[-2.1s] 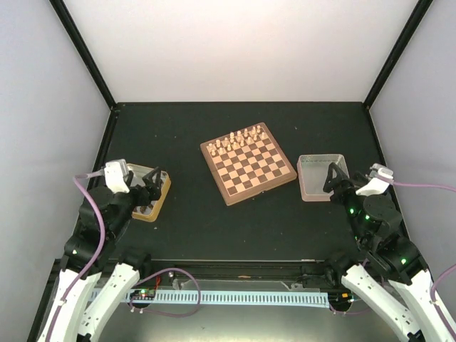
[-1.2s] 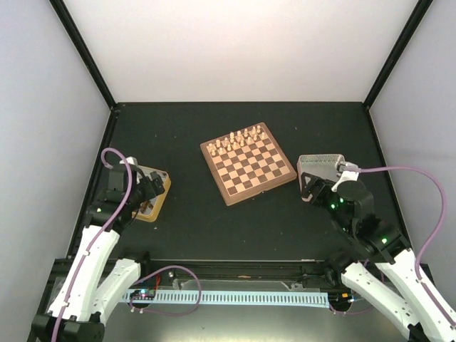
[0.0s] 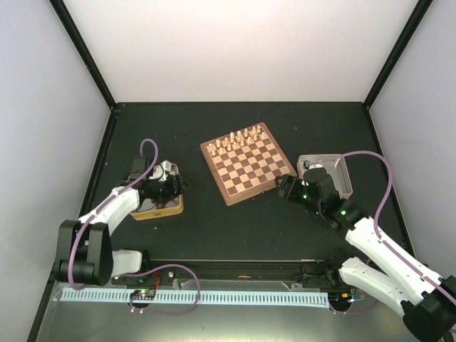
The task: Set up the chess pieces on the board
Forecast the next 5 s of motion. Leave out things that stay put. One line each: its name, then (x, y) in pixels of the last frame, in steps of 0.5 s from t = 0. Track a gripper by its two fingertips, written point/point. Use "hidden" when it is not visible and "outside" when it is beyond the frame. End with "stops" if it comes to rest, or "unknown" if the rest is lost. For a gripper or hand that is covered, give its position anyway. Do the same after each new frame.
yellow metal tin: (156, 192) (171, 192) stops
tall dark chess piece: hidden hidden (173, 185) (173, 185) (173, 185) hidden hidden hidden hidden hidden (264, 177)
left gripper: (181, 177)/(187, 185) (187, 173)/(192, 179) (170, 177)/(171, 183) (171, 178)/(172, 185) (172, 178)/(172, 183) (186, 173)/(185, 178) (243, 175)/(242, 180) (261, 177)/(259, 182) (267, 177)/(264, 182) (269, 177)/(264, 181) (250, 165)/(246, 171)
right gripper: (279, 194)/(277, 177) (278, 192)/(276, 176) (280, 193)/(277, 176) (282, 195)/(278, 178) (287, 196)/(281, 179) (291, 198)/(286, 180) (300, 203)/(301, 183) (302, 205)/(302, 185) stops

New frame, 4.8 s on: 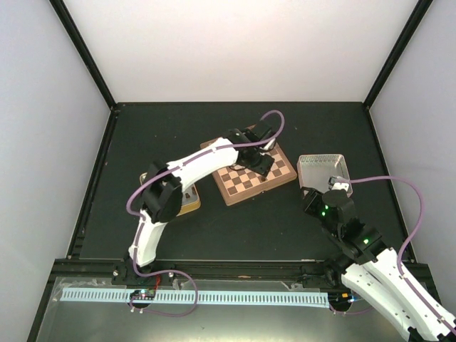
dark chess piece: hidden (173, 183) hidden hidden hidden hidden hidden hidden hidden hidden (242, 189)
left gripper: (269, 172)/(262, 175) (215, 169)/(211, 176) (181, 183)/(177, 190) (179, 183)/(175, 190) (177, 183)/(174, 188) (183, 178)/(181, 183) (202, 179)/(200, 183) (224, 183)/(221, 187) (245, 187)/(242, 191) stops
right gripper: (304, 207)/(302, 188) (296, 206)/(296, 188) (290, 204)/(289, 187) (290, 204)/(288, 187) (290, 204)/(289, 186) (293, 204)/(291, 186) (294, 204)/(294, 186) (296, 206)/(296, 188) stops

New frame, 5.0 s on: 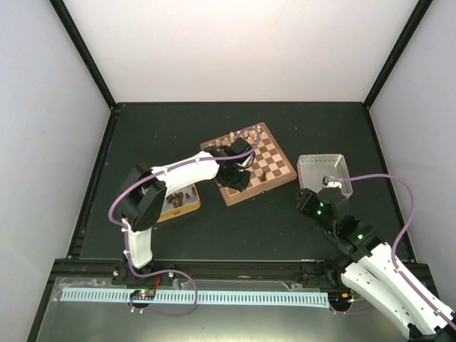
left gripper: (244, 186)/(241, 190) (249, 182)/(246, 185) (251, 181)/(247, 185) (250, 181)/(246, 185) (251, 182)/(246, 185) (253, 182)/(247, 185) (224, 166)/(220, 172) (182, 188)/(177, 194) (176, 190)/(170, 196) (174, 190)/(169, 194) (172, 183)/(169, 187)
right gripper: (297, 207)/(299, 190) (297, 207)/(299, 190) (296, 207)/(298, 190) (294, 206)/(296, 189) (294, 206)/(296, 189) (294, 206)/(296, 189) (284, 201)/(286, 184) (273, 190)/(272, 175) (270, 191)/(268, 177) stops

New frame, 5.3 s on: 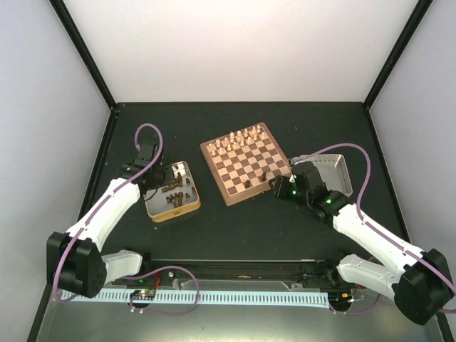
left gripper: (172, 178)/(170, 182) (216, 187)/(214, 192) (245, 186)/(242, 190) (245, 188)/(241, 191) (245, 187)/(240, 190) (231, 182)/(225, 186) (217, 178)/(211, 182) (201, 175)/(195, 180) (178, 184)/(173, 190) (175, 182)/(170, 189) (174, 181)/(171, 188)
right gripper: (274, 194)/(269, 181) (281, 195)/(278, 179) (282, 196)/(279, 180) (282, 196)/(279, 180) (282, 196)/(280, 180) (282, 196)/(280, 180) (283, 196)/(280, 181) stops

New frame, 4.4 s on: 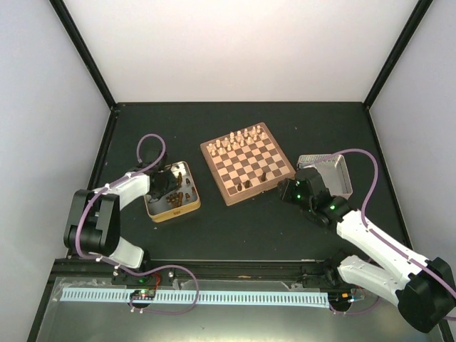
tall dark chess piece: hidden hidden hidden (179, 173) (201, 166) (223, 179) (230, 181) (232, 174) (234, 159) (238, 148) (240, 148)
left gripper: (175, 182)/(170, 190) (174, 181)/(171, 188) (174, 181)/(171, 187) (176, 174)/(175, 179) (202, 165)/(202, 169) (226, 176)/(225, 180) (231, 180)/(230, 183) (229, 175)/(230, 180) (227, 162)/(228, 168) (229, 152)/(230, 157) (231, 150)/(232, 155)
right gripper: (280, 198)/(278, 183) (280, 198)/(278, 183) (280, 198)/(277, 183) (274, 195)/(270, 180) (249, 177)/(245, 170) (233, 172)/(231, 168) (232, 174)/(230, 170) (236, 170)/(234, 165) (243, 155)/(242, 150) (247, 145)/(247, 141) (248, 146)/(249, 141)

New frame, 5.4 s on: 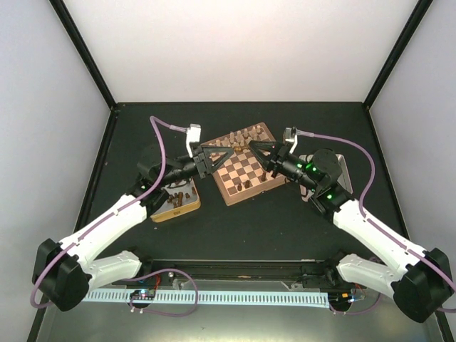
tall dark chess piece: (242, 149) (259, 160) (277, 170) (281, 173) (281, 174) (280, 177) hidden hidden hidden hidden (270, 171)
left gripper: (233, 148)/(233, 152) (231, 167)/(229, 171) (229, 185)/(226, 190) (233, 185)/(229, 189) (233, 185)/(229, 189) (234, 185)/(229, 189) (228, 179)/(224, 185) (216, 167)/(214, 176) (204, 166)/(203, 177) stops
right gripper: (249, 147)/(250, 143) (264, 159)/(264, 154) (280, 172)/(278, 165) (283, 175)/(281, 168) (283, 176)/(281, 169) (282, 179)/(280, 172) (276, 178)/(274, 171) (266, 175)/(265, 168) (264, 176)/(264, 169) (266, 175)/(267, 169) (266, 167)/(271, 165)

